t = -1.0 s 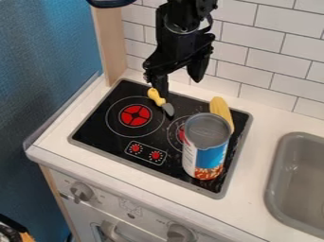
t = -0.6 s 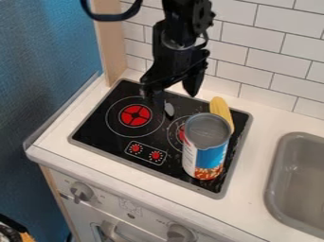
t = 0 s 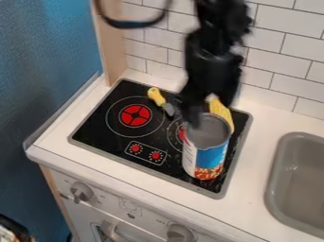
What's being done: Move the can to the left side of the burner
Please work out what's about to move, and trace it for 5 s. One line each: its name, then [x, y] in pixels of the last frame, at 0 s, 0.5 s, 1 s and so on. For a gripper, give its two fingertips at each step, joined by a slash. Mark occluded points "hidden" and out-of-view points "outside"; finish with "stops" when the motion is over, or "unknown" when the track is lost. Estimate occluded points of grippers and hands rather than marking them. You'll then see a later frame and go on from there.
blue and white food can: [205, 147] [205, 147] [205, 147] [192, 141] [177, 134] [158, 125] [139, 117] [121, 109] [108, 103] [102, 101] [102, 101]
black robot gripper: [195, 127]/[226, 106] [231, 160]/[266, 139] [227, 182]/[259, 161] [205, 172]/[233, 151] [185, 162]/[210, 141] [168, 150]/[191, 129] [151, 139]/[172, 118] [135, 128]/[153, 107] [121, 122]/[138, 101] [119, 114]/[137, 94] [123, 93]/[141, 72]

